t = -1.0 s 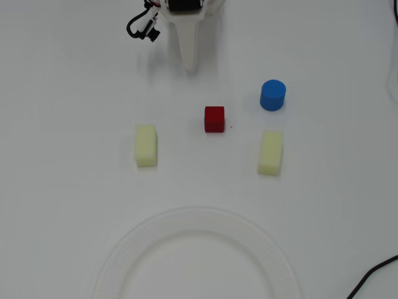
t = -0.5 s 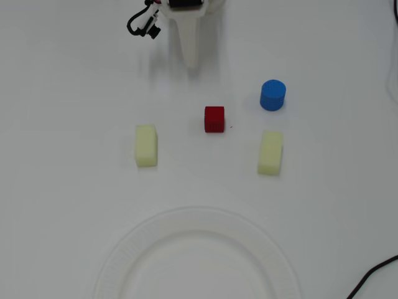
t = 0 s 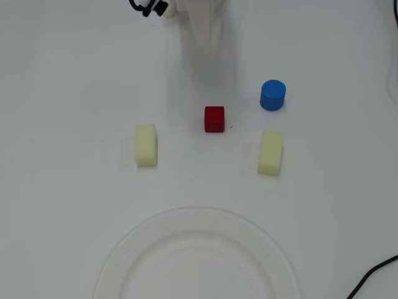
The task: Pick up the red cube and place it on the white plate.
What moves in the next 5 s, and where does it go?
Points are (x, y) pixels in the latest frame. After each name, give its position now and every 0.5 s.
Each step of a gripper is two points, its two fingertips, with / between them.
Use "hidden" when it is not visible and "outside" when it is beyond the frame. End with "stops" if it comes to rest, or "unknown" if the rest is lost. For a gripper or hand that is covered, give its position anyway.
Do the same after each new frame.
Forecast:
red cube: (215, 119) (215, 119) (215, 119) (215, 116) (216, 106) (213, 131) (210, 166) (206, 201) (218, 245) (222, 266) (222, 266)
gripper: (208, 34)/(208, 35) (222, 57)/(214, 115) (225, 86)/(221, 140) (216, 101)/(214, 135) (218, 108)/(218, 109) (213, 116)/(213, 115) (209, 190)/(209, 192) (210, 193)/(210, 195) (210, 169)/(205, 232) (208, 123)/(195, 197) (194, 48)/(190, 106)

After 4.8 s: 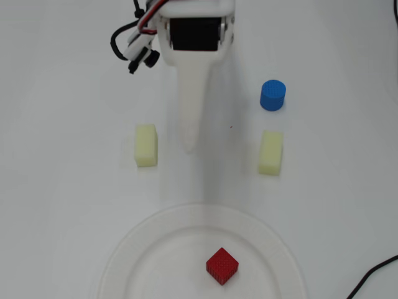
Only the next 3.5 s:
gripper: (201, 73)/(190, 145) (184, 47)/(179, 82) (186, 65)/(186, 80) (188, 61)/(188, 62) (187, 58)/(187, 58) (185, 59)/(185, 61) stops

